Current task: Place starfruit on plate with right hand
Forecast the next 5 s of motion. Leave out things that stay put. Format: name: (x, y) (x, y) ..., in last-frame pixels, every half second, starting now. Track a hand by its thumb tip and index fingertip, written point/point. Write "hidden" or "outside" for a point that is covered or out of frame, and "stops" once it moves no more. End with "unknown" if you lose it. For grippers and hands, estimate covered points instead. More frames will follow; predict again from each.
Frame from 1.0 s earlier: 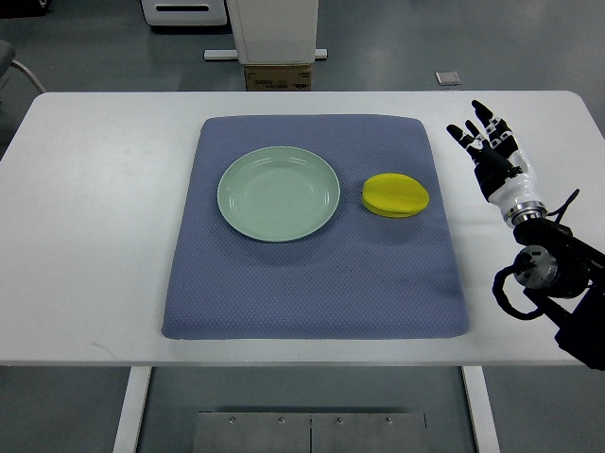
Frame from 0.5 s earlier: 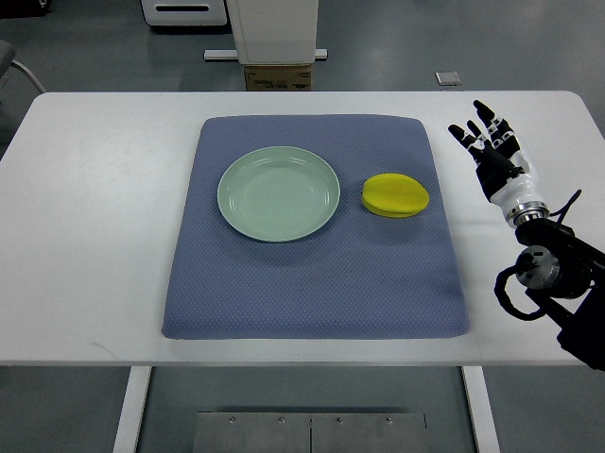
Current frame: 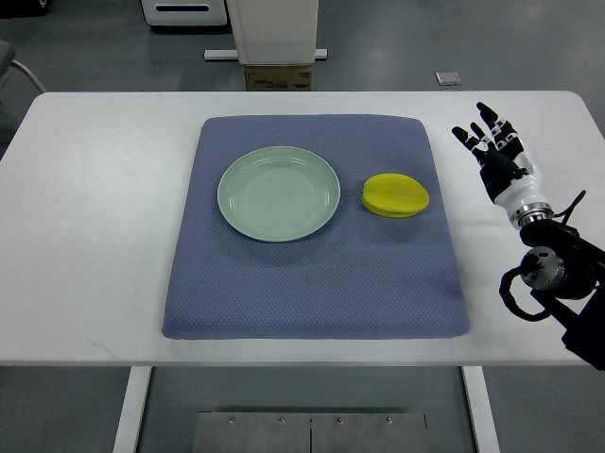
yellow starfruit: (395, 195) (395, 195) (395, 195) (395, 195) (395, 195) (395, 195) (395, 195) (395, 196) (395, 197) (397, 199) (402, 161)
right robot hand: (454, 129)/(478, 104) (445, 131)/(466, 107) (447, 126)/(467, 100) (436, 124)/(456, 94) (404, 151)/(413, 105) (385, 195)/(376, 143) (385, 212)/(374, 159) (385, 212)/(374, 165) (383, 210)/(373, 170) (378, 196)/(369, 168) (382, 157)/(372, 127)

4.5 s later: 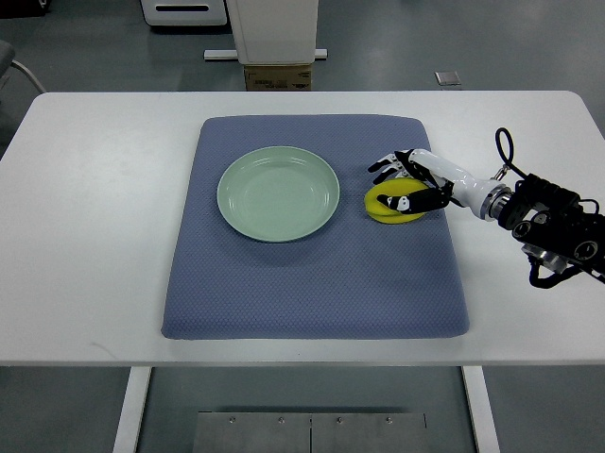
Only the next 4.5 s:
yellow starfruit: (397, 201) (401, 163) (406, 125) (385, 122) (321, 156) (312, 168) (315, 174) (312, 180) (305, 184) (305, 184)
right robot hand: (378, 198)/(369, 170) (382, 159)/(372, 129) (386, 120)/(376, 89) (366, 116)/(355, 85) (302, 151)/(294, 122) (297, 165)/(290, 132) (306, 173)/(299, 136) (311, 176)/(308, 132) (321, 167)/(325, 117) (337, 159)/(348, 109)

